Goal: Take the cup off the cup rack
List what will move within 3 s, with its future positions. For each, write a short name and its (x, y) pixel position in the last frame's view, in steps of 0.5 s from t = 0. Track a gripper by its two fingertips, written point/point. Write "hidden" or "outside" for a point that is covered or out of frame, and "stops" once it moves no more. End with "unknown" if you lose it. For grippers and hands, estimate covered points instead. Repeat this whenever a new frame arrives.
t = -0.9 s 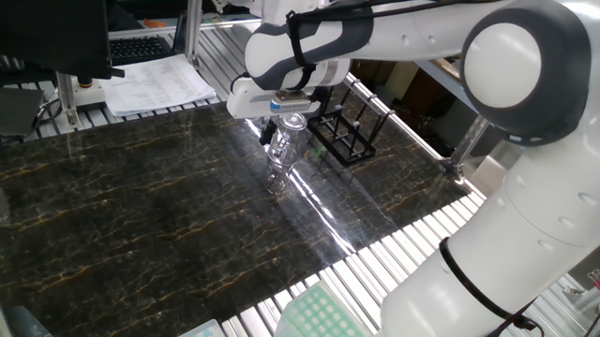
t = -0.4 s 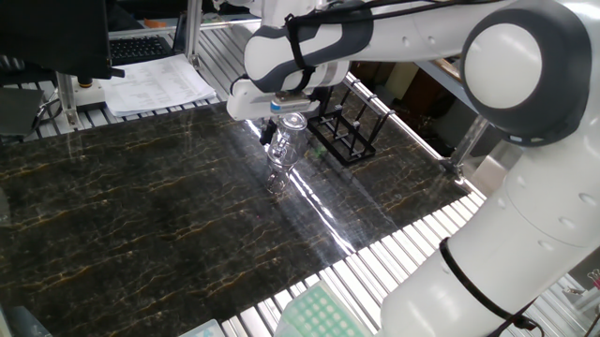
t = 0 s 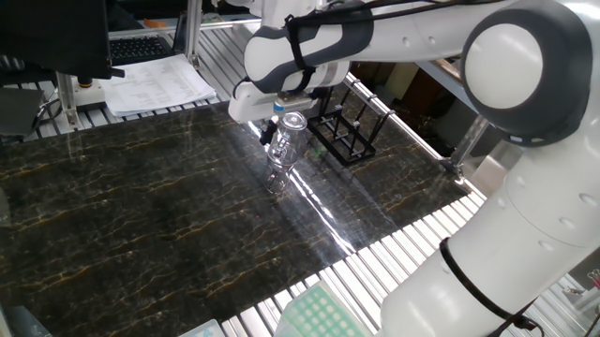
robot gripper: (262, 143)/(267, 143) (259, 143)/(265, 143) (253, 137)/(260, 137) (253, 128)/(259, 128) (254, 123)/(261, 122) stops

